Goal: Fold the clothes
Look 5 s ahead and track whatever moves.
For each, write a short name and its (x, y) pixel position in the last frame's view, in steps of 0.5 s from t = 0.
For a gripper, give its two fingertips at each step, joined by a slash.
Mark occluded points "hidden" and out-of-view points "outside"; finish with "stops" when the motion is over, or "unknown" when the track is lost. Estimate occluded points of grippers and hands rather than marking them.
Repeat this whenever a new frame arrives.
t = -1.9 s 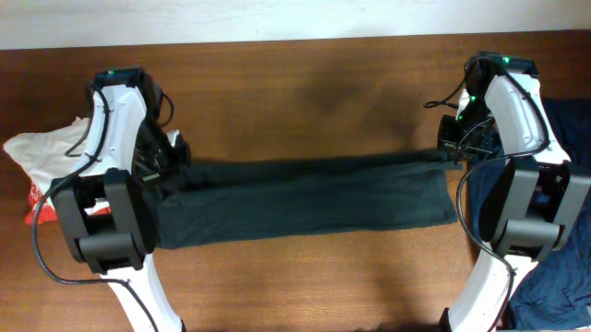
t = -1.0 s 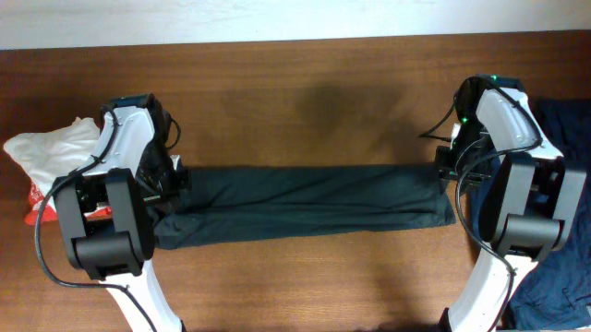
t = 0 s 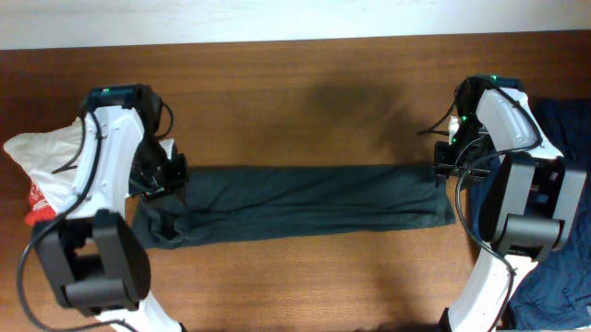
robot's left gripper: (175, 207)/(189, 203) (185, 225)/(186, 225) (184, 167)/(188, 166) (169, 204)/(189, 198) (162, 203)/(186, 195) (159, 198)/(190, 188) (160, 200)/(193, 189) (159, 200)/(193, 189) (159, 200)/(193, 189) (159, 201)/(193, 189) (157, 210)/(195, 197)
robot's right gripper: (437, 184)/(458, 188) (437, 183)/(458, 187) (437, 183)/(458, 187) (437, 183)/(458, 187) (431, 187)/(456, 190) (424, 202)/(424, 202) (408, 169)/(409, 169) (332, 187)/(333, 187) (311, 193)/(314, 192) (301, 197)/(316, 192) (315, 201)/(333, 196)

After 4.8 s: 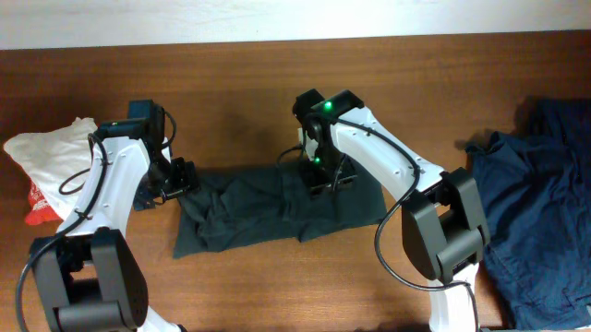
dark green garment: (279, 204) (280, 203) (280, 203) (241, 197) (257, 197) (276, 199) (288, 200) stops
robot's left gripper: (158, 203)/(194, 191) (157, 211)/(200, 199) (183, 214)/(197, 210) (172, 200)/(172, 200) (221, 180)/(221, 180) (283, 192)/(283, 192) (293, 186)/(293, 186) (317, 186)/(321, 187) (314, 177)/(330, 180) (218, 142)/(236, 137) (216, 142)/(236, 137)
robot's right gripper: (312, 197)/(328, 193) (331, 199)/(348, 194) (346, 189)/(364, 185) (377, 177)/(395, 176) (397, 173)/(415, 173) (396, 173)/(415, 173) (342, 201)/(343, 201) (337, 201)/(338, 201) (388, 156)/(388, 156) (280, 191)/(297, 182) (323, 213)/(323, 213)

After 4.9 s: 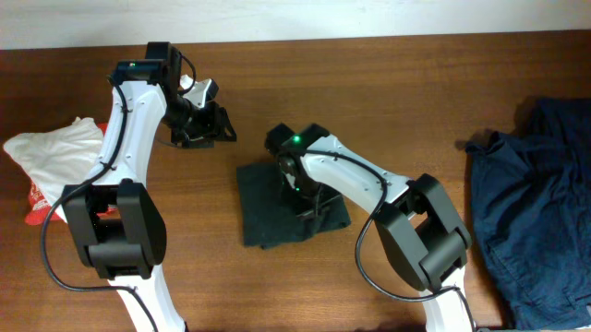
dark green garment: (290, 201) (303, 202) (310, 202) (313, 198) (318, 193) (322, 192) (210, 161) (108, 153) (69, 160) (64, 164) (56, 170)
robot's left gripper: (216, 142)/(236, 137) (215, 145)/(237, 139) (246, 161)/(268, 160) (247, 211)/(267, 211) (269, 143)/(299, 150) (310, 162)/(324, 166) (225, 113)/(225, 113) (64, 131)/(64, 131) (17, 144)/(27, 139) outside/(18, 106) (32, 177)/(52, 158)
robot's right gripper: (310, 215)/(311, 214) (363, 196)/(378, 191) (347, 204)/(365, 202) (348, 179)/(367, 176) (357, 138)/(384, 132) (364, 155)/(391, 149) (400, 151)/(428, 150) (403, 151)/(431, 150) (404, 153)/(432, 152) (404, 153)/(432, 152) (404, 158)/(434, 157)

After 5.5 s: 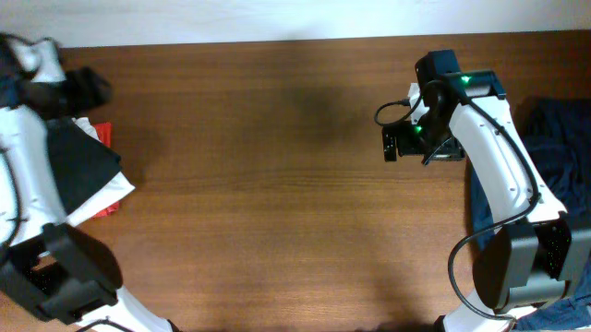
robot's left gripper: (77, 103)/(110, 88) (179, 183)/(223, 175) (152, 216)/(203, 216) (149, 227)/(202, 228) (149, 227)/(202, 228) (150, 227)/(202, 228) (149, 230)/(202, 231) (154, 209)/(204, 210) stops
robot's right gripper: (387, 156)/(431, 156) (407, 202)/(449, 211) (430, 217)/(482, 214) (433, 218)/(486, 215) (410, 203)/(461, 193) (406, 206)/(456, 196) stops

